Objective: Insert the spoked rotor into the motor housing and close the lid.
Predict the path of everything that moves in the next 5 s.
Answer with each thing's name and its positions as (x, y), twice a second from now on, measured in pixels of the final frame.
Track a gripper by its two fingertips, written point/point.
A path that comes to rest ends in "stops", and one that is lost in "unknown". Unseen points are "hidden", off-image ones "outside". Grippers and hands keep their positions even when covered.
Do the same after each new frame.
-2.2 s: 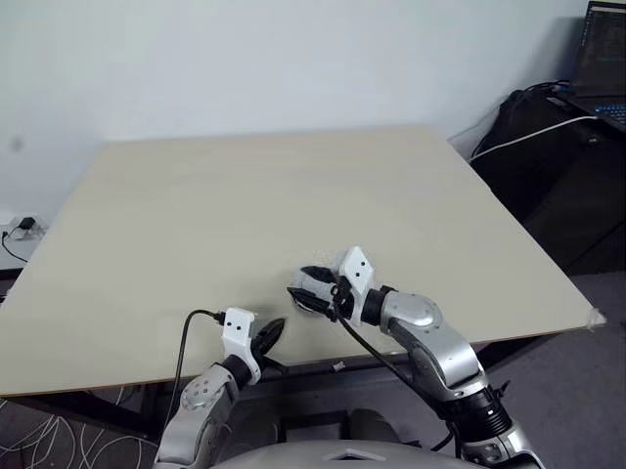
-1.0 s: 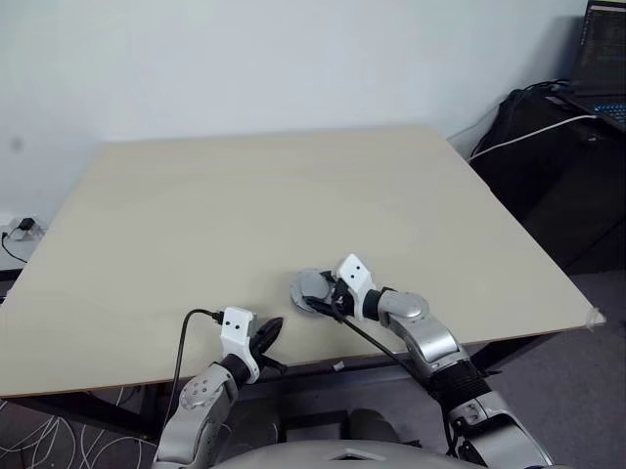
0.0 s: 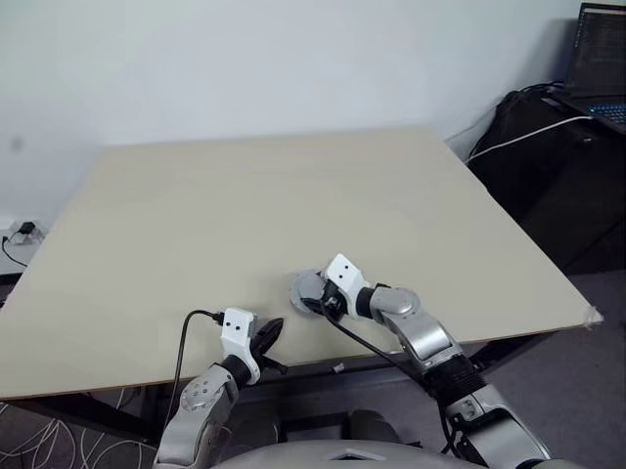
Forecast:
left gripper: (282, 318)/(284, 320) (281, 314)/(283, 316) (287, 298)/(289, 300) (292, 282)/(294, 285) (297, 284)/(299, 287) (297, 284)/(299, 287) (298, 285)/(300, 288) (300, 285)/(302, 288) (300, 285)/(302, 288) (298, 285)/(300, 288) (294, 284)/(296, 287)
right gripper: (300, 299)/(317, 274) (302, 301)/(319, 277) (301, 302)/(319, 278) (300, 303)/(319, 278) (300, 303)/(319, 278) (296, 305)/(320, 278) (308, 296)/(334, 276) (332, 284)/(360, 273) (326, 286)/(335, 295) (319, 287)/(335, 303) (313, 287)/(330, 307)

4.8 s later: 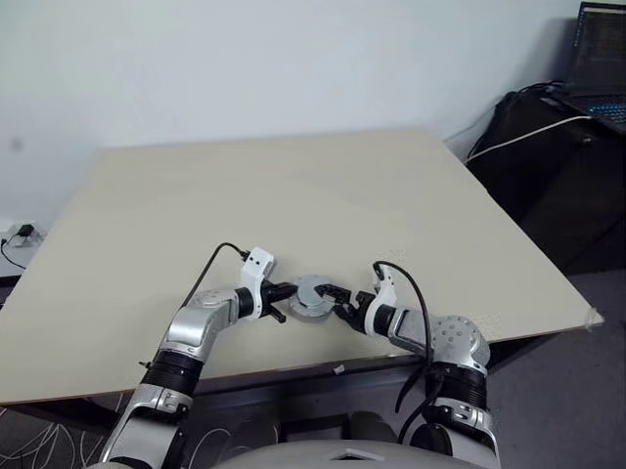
gray round lid: (311, 295) (306, 293) (306, 292) (305, 291) (307, 294) (307, 293) (307, 290) (300, 279) (288, 284) (274, 293) (263, 300)
gray motor housing: (311, 300) (306, 298) (305, 297) (304, 297) (306, 299) (306, 298) (307, 295) (300, 285) (288, 290) (275, 299) (264, 306)
left gripper: (296, 284)/(298, 287) (291, 283)/(293, 286) (290, 283)/(292, 286) (290, 283)/(291, 286) (291, 283)/(293, 286) (293, 259)/(295, 262) (272, 284)/(273, 289) (257, 294)/(259, 312) (261, 292)/(261, 313) (269, 288)/(267, 309) (274, 284)/(271, 306)
right gripper: (314, 287)/(333, 308) (312, 286)/(326, 307) (311, 288)/(324, 306) (312, 289)/(322, 305) (312, 293)/(322, 308) (313, 291)/(322, 306) (315, 286)/(323, 302) (309, 276)/(317, 292) (297, 279)/(306, 296) (285, 286)/(294, 303) (276, 290)/(285, 309)

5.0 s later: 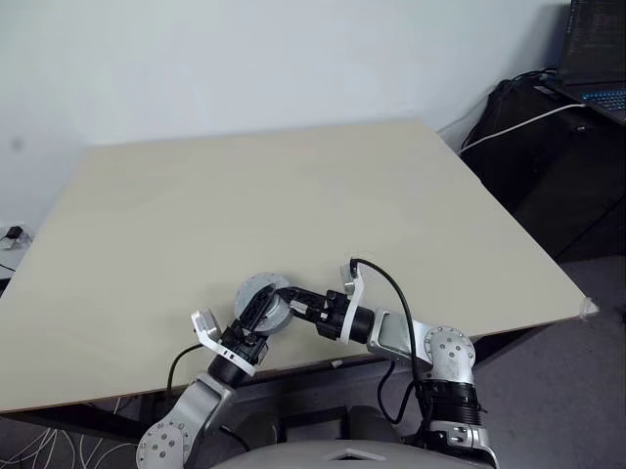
gray round lid: (263, 300) (267, 294) (270, 293) (237, 271) (216, 257) (224, 249) (229, 251) (224, 256) stops
gray motor housing: (264, 306) (268, 300) (271, 299) (237, 276) (217, 261) (225, 253) (229, 255) (224, 261) stops
left gripper: (274, 284)/(271, 306) (264, 286)/(266, 306) (266, 288)/(268, 308) (233, 266)/(237, 284) (214, 250)/(218, 267) (221, 241)/(225, 258) (227, 240)/(230, 258) (211, 254)/(214, 271) (207, 292)/(231, 288) (197, 299)/(237, 292) (190, 292)/(234, 290)
right gripper: (276, 290)/(285, 309) (279, 285)/(288, 304) (279, 280)/(289, 301) (303, 292)/(328, 287) (318, 298)/(350, 280) (325, 295)/(358, 274) (327, 295)/(360, 273) (324, 296)/(358, 274) (344, 291)/(382, 277) (363, 292)/(405, 282) (370, 292)/(413, 285)

